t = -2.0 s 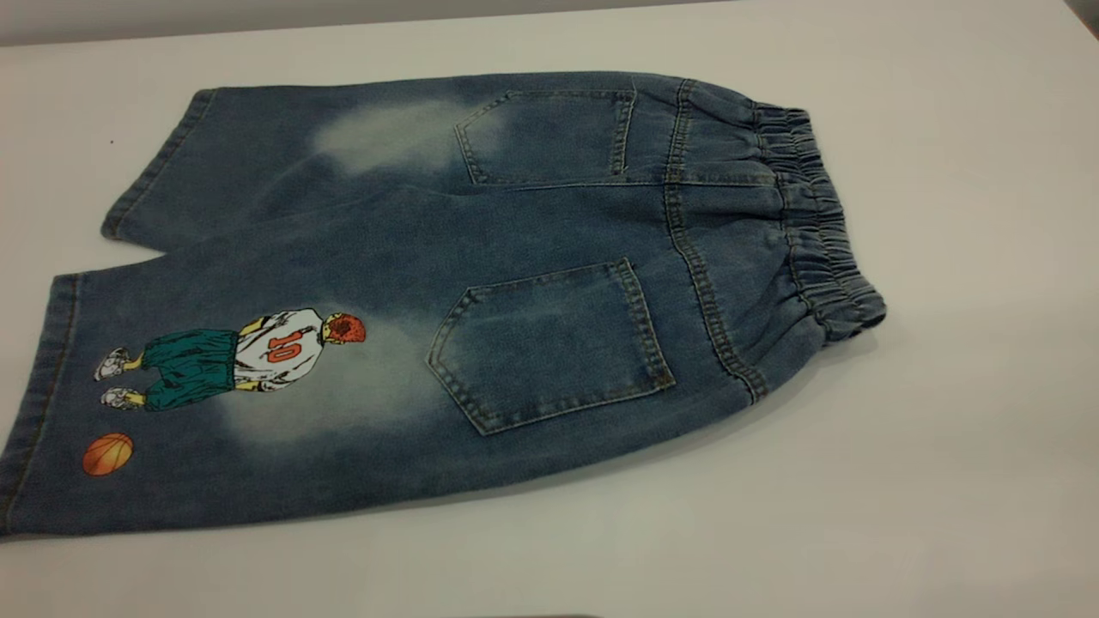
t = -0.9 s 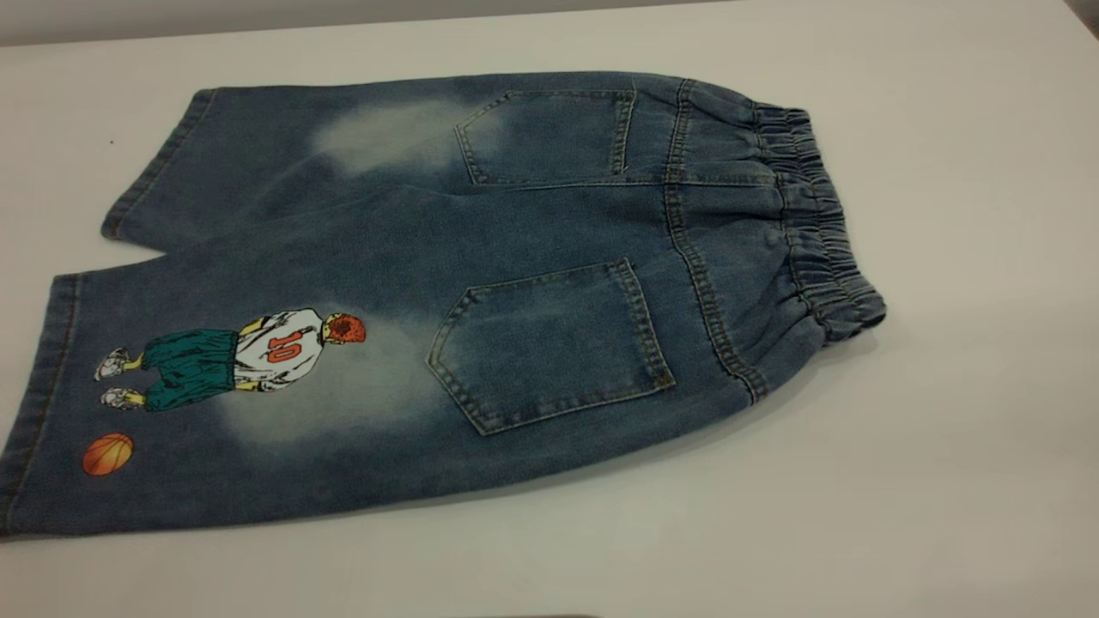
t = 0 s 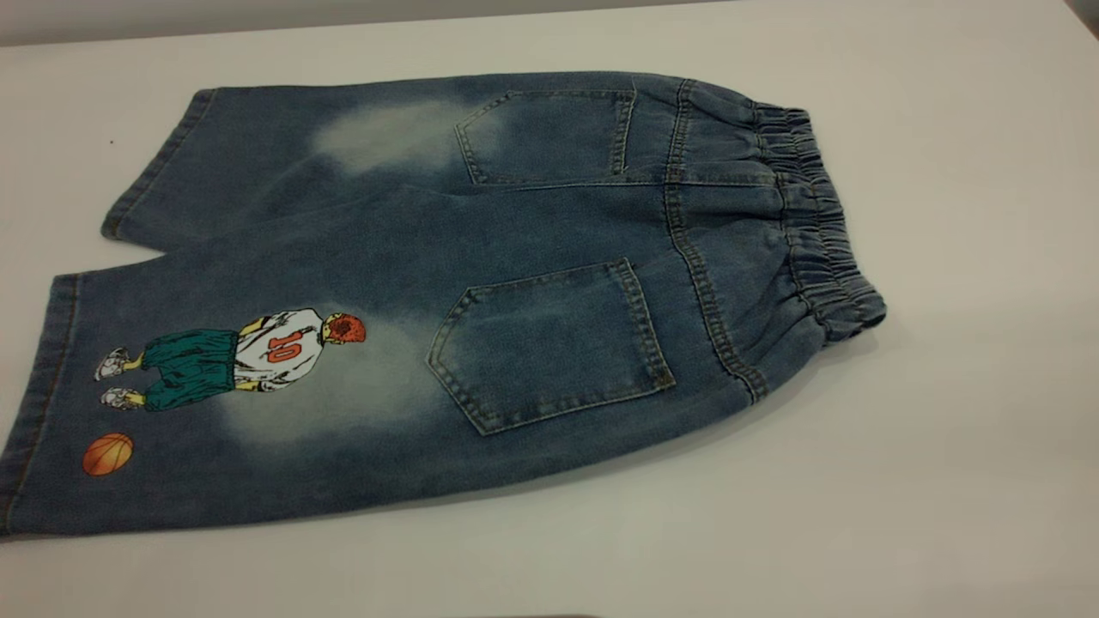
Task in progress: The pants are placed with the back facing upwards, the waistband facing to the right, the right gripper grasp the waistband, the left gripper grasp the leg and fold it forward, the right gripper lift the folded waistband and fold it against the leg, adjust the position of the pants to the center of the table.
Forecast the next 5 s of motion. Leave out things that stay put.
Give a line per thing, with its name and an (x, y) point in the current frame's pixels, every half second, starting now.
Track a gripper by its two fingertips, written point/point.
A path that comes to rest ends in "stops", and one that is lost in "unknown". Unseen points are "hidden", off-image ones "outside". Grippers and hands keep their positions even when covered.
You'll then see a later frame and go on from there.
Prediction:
left gripper: outside outside outside (127, 194)/(41, 199) (142, 203)/(57, 205) (160, 213)/(78, 213) (178, 224)/(98, 221) (181, 227)/(103, 224) (181, 228)/(103, 225) outside outside
right gripper: outside outside outside (821, 230)/(927, 292) (810, 244)/(910, 305) (797, 261)/(889, 322) (784, 277)/(867, 339) (789, 289)/(849, 334) (799, 300)/(832, 321) stops

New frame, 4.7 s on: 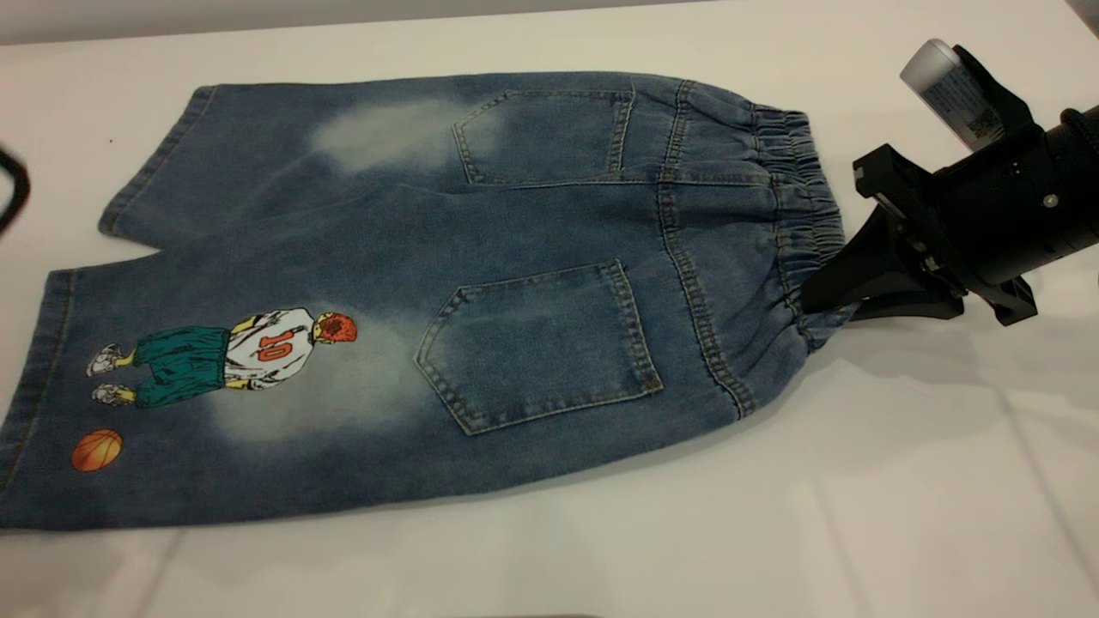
blue denim pants: (421, 295) (421, 295) (424, 290) (436, 269) (448, 247) (457, 227) (469, 215) (488, 209) (507, 194) stops
left gripper: outside outside (58, 518)/(38, 512) outside outside outside outside (137, 72)/(125, 93) (202, 97)/(186, 107) (251, 112)/(198, 111) (277, 121)/(202, 110)
right gripper: (802, 304)/(828, 318) (802, 304)/(828, 318) (804, 299)/(829, 313) (812, 280)/(837, 293) (820, 260)/(845, 274) (840, 241)/(864, 254) (821, 187)/(845, 204) (811, 142)/(832, 164) (852, 126)/(867, 152) (846, 96)/(868, 156) (778, 103)/(826, 203)

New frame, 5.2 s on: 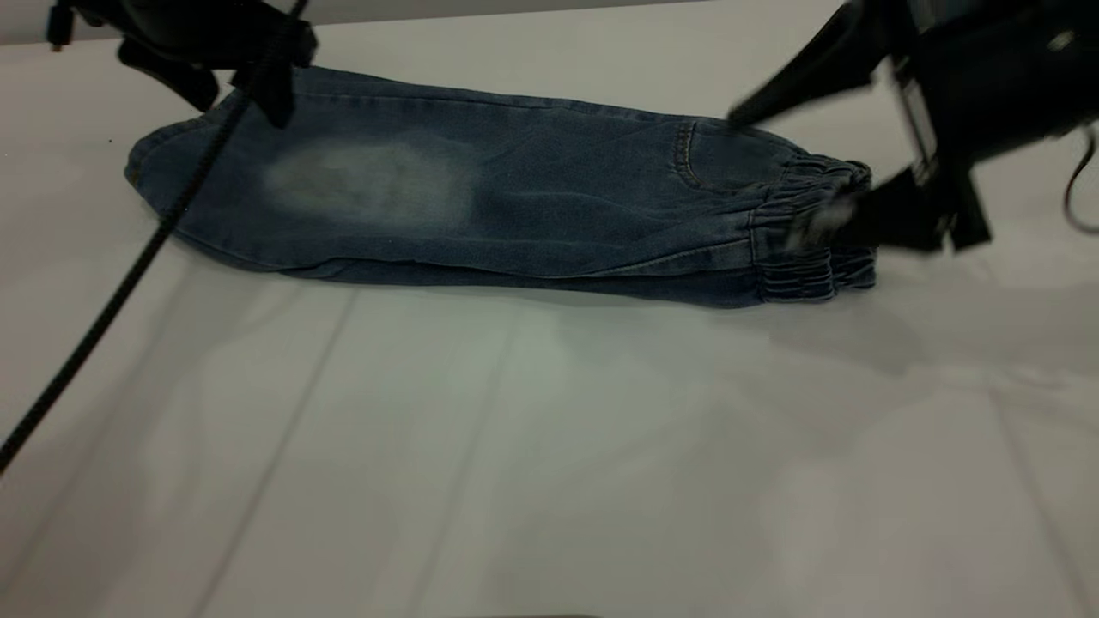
blue denim pants: (505, 191) (505, 190) (505, 185) (495, 186) (516, 199) (550, 210) (552, 220) (545, 231) (534, 242) (523, 253) (512, 261)
left gripper: (283, 125)/(208, 108) (319, 125)/(245, 106) (318, 129)/(244, 108) (445, 138)/(376, 113) (620, 249)/(578, 239) (700, 305)/(662, 298) (672, 292)/(637, 291) outside outside outside outside
right gripper: (728, 122)/(793, 240) (710, 203)/(778, 307) (730, 209)/(786, 299) (759, 238)/(786, 255) (754, 97)/(779, 111) (759, 31)/(786, 48) outside outside outside (546, 165)/(563, 180) (483, 192)/(504, 203)

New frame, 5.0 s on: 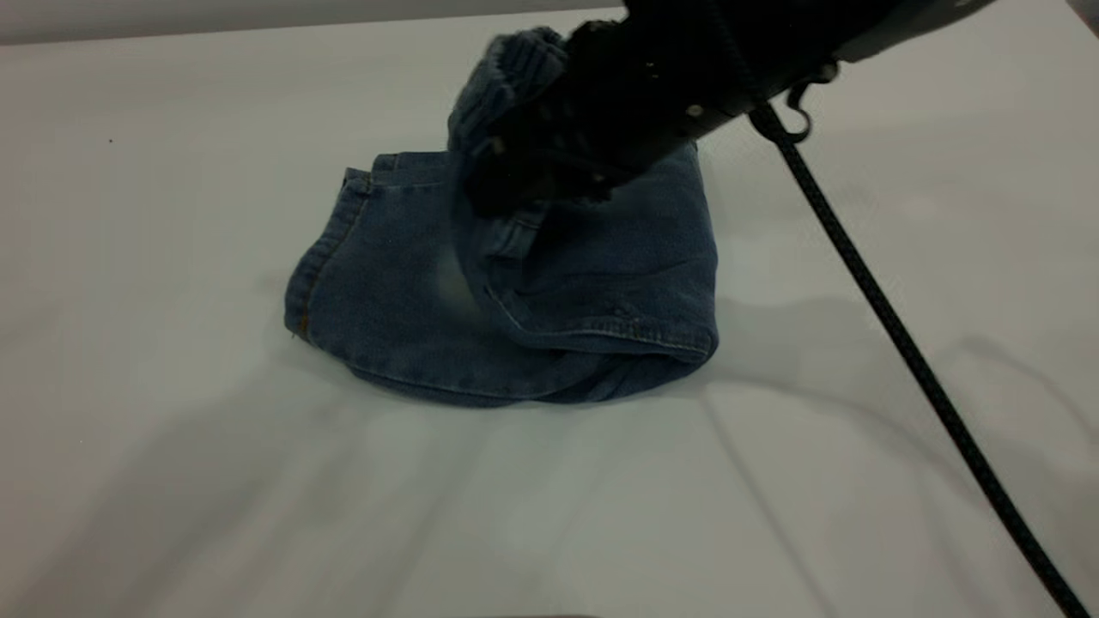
blue denim pants: (512, 261) (498, 266) (495, 269) (495, 270) (498, 270) (511, 268) (537, 264) (556, 261) stops
right gripper: (476, 196)/(496, 206) (388, 173)/(436, 178) (397, 187)/(494, 188) (345, 213)/(466, 200) (395, 260)/(515, 258) (471, 287)/(582, 276) (511, 283)/(619, 267) (539, 280)/(646, 261) outside outside outside

